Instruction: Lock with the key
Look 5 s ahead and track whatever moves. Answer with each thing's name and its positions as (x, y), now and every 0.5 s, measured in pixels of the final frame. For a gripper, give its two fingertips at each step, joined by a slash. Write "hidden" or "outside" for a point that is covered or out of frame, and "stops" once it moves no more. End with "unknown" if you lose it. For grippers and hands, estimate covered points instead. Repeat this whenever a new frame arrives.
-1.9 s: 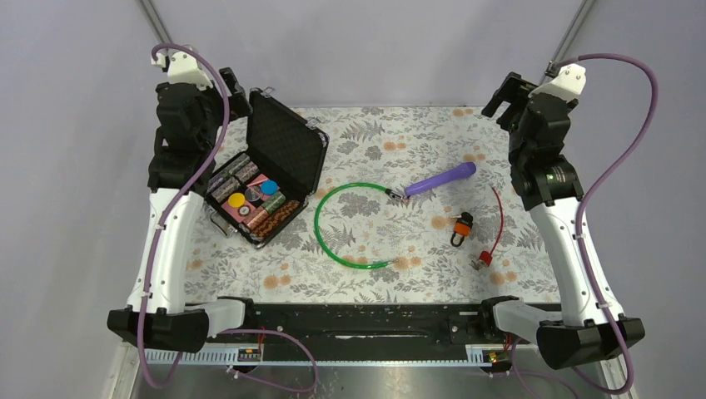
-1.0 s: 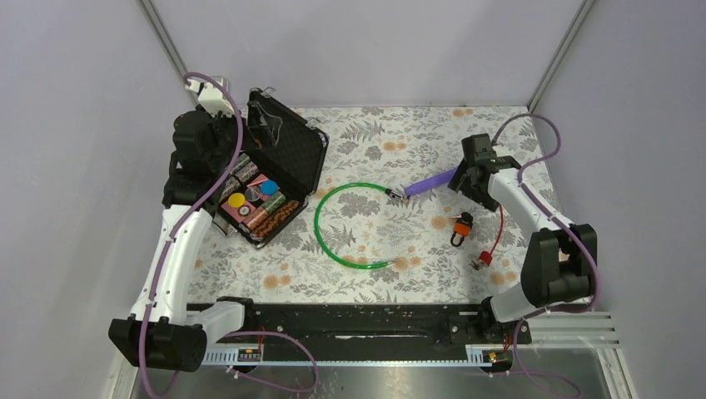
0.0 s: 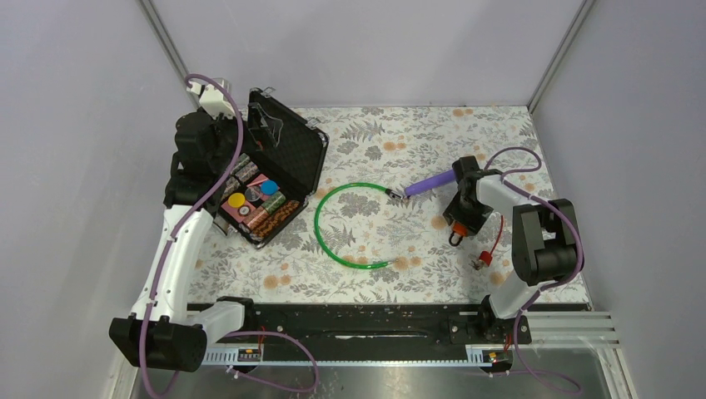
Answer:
orange padlock: (460, 231) (447, 214) (429, 182) (404, 181) (389, 189) (378, 205) hidden hidden (367, 203) (364, 199) (359, 196)
robot's left gripper: (248, 122)/(280, 120) (248, 124)/(280, 122) (310, 165)/(335, 170) (357, 185)/(379, 192) (358, 188)/(376, 192) (364, 211)/(380, 215) (374, 215)/(388, 217) (381, 210)/(383, 210) (372, 210)/(376, 210) (364, 200)/(369, 201) (361, 198)/(366, 199)
robot's right gripper: (452, 224)/(468, 235) (450, 221)/(461, 229) (428, 172)/(435, 184) (396, 176)/(403, 188) (386, 176)/(395, 186) (376, 206)/(385, 215) (379, 207)/(388, 217) (374, 205)/(382, 216) (375, 202)/(394, 220) (373, 192)/(387, 208) (362, 185)/(370, 200)

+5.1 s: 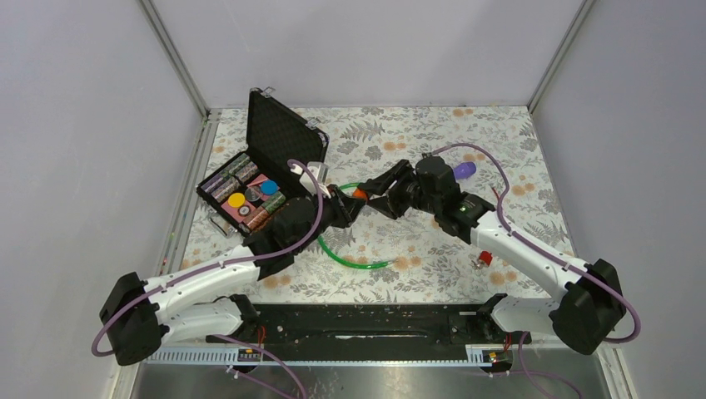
orange padlock: (359, 196) (359, 198) (364, 209) (364, 206) (356, 202) (346, 198) (337, 195) (330, 197) (326, 194) stops
robot's left gripper: (360, 199)/(365, 199) (360, 201)/(364, 202) (357, 189)/(371, 193) (360, 204)/(377, 209) (367, 208)/(369, 208) (351, 209)/(355, 208) (335, 186)/(339, 183) (325, 195)/(329, 192) (322, 193)/(326, 189) stops
robot's right gripper: (360, 186)/(368, 201) (359, 187)/(366, 199) (362, 191)/(372, 200) (362, 194)/(373, 202) (360, 196)/(371, 204) (367, 188)/(384, 197) (347, 206)/(367, 190) (328, 205)/(344, 188) (321, 207)/(339, 189) (325, 201)/(334, 194) (328, 199)/(328, 199)

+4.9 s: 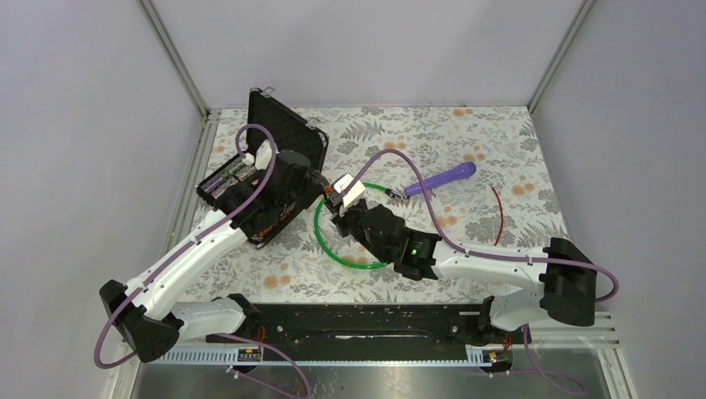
orange padlock: (327, 190) (328, 195) (343, 201) (358, 215) (373, 214) (372, 213) (370, 213) (362, 199) (357, 197) (353, 199) (353, 203)
black-headed keys: hidden hidden (333, 193) (344, 208) hidden hidden hidden hidden hidden (321, 219) (320, 222)
robot's left gripper: (322, 188)/(326, 184) (309, 198)/(331, 175) (299, 184)/(326, 180) (340, 190)/(353, 221) (368, 201)/(366, 225) (377, 205)/(369, 225) (375, 209)/(373, 216) (365, 192)/(367, 197) (357, 192)/(359, 195) (354, 194)/(357, 196) (355, 197)/(356, 200)
robot's right gripper: (328, 199)/(328, 199) (339, 203)/(339, 203) (354, 208)/(354, 208) (374, 219)/(374, 219) (389, 219)/(389, 219) (390, 217)/(390, 217) (387, 215)/(387, 215) (372, 199)/(391, 180) (368, 192)/(376, 186) (367, 197)/(375, 189) (367, 199)/(368, 197)

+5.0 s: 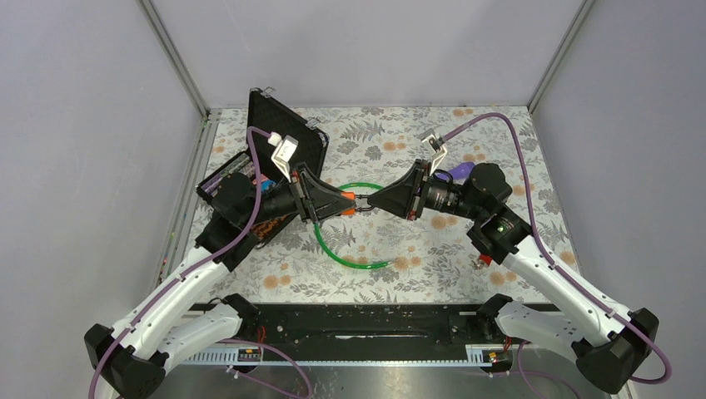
orange padlock: (353, 203) (353, 202) (354, 199) (354, 197) (352, 190) (352, 193) (355, 209) (360, 223) (364, 237) (368, 239) (365, 199)
black-headed keys: (320, 223) (320, 222) (321, 220) (321, 219) (323, 213) (325, 217) (329, 226) (337, 239) (345, 252) (347, 256) (351, 226)
robot's left gripper: (355, 197)/(356, 200) (354, 197)/(356, 200) (353, 196)/(355, 199) (354, 194)/(355, 196) (355, 187)/(356, 188) (357, 188)/(359, 189) (347, 194)/(357, 208) (361, 226)/(363, 245) (366, 243)/(367, 252) (369, 248)/(370, 252) (368, 201)/(371, 205)
robot's right gripper: (367, 199)/(368, 198) (368, 195)/(368, 195) (371, 193)/(371, 193) (369, 191)/(369, 191) (361, 183)/(361, 183) (355, 181)/(355, 181) (372, 209)/(372, 209) (372, 232)/(372, 232) (372, 234)/(372, 234) (371, 234)/(371, 233) (369, 218)/(384, 199)

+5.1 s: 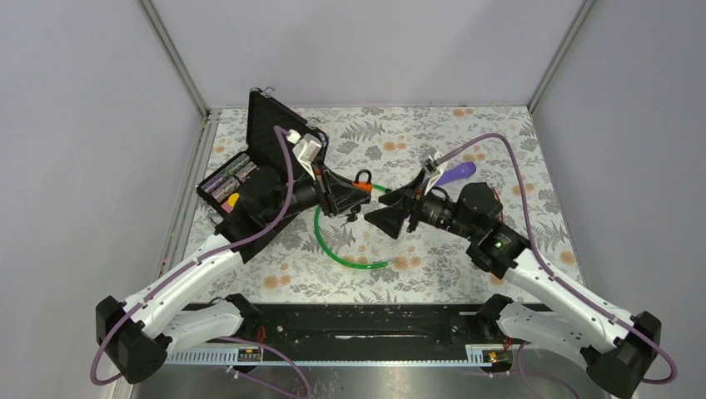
orange padlock: (363, 184) (359, 170) (355, 174) (353, 185) (354, 190) (352, 180) (349, 166) (329, 125) (360, 145) (370, 158) (370, 165)
black-headed keys: (353, 214) (359, 205) (358, 214) (360, 223) (362, 227) (360, 219) (360, 215) (367, 223) (383, 178) (383, 168) (382, 170)
robot's left gripper: (367, 189)/(370, 192) (368, 173)/(370, 177) (362, 174)/(364, 178) (357, 184)/(360, 188) (363, 193)/(364, 198) (356, 177)/(359, 180) (350, 159)/(351, 161) (331, 123)/(333, 125) (370, 155)/(374, 155) (373, 155)/(377, 154) (366, 165)/(374, 163)
robot's right gripper: (365, 215)/(379, 198) (351, 195)/(354, 190) (350, 200)/(350, 200) (349, 215)/(349, 214) (354, 224)/(354, 224) (351, 209)/(351, 209) (349, 216)/(349, 216) (362, 222)/(362, 222) (385, 168)/(385, 168) (382, 157)/(382, 157) (379, 159)/(382, 160)

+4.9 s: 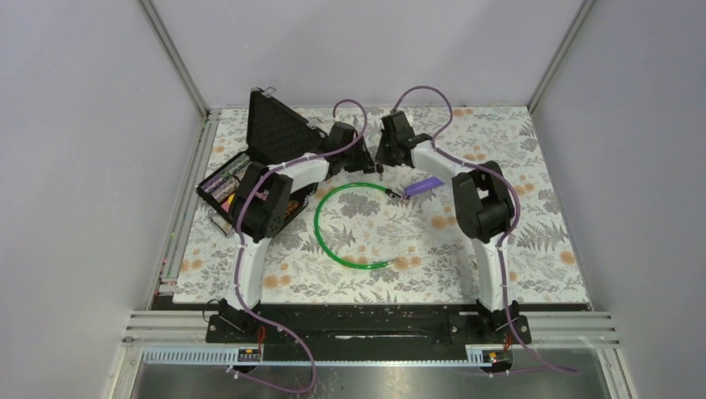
red cable lock: hidden hidden (493, 235) (492, 235) (488, 235) (483, 232) (467, 213) (445, 160) (429, 129) (417, 127) (414, 130)
robot's left gripper: (368, 165)/(373, 164) (359, 159)/(372, 156) (369, 154)/(393, 157) (364, 167)/(391, 173) (355, 177)/(382, 182) (351, 176)/(378, 180) (367, 194)/(390, 200) (391, 201)/(409, 204) (402, 182)/(416, 186) (406, 177)/(420, 182) (410, 182)/(415, 184)
robot's right gripper: (379, 160)/(380, 161) (391, 158)/(404, 163) (452, 194)/(475, 209) (482, 224)/(501, 244) (477, 245)/(491, 260) (479, 248)/(480, 249) (462, 227)/(463, 229) (435, 180)/(435, 180) (421, 154)/(421, 155) (411, 159)/(411, 159) (406, 165)/(408, 168)

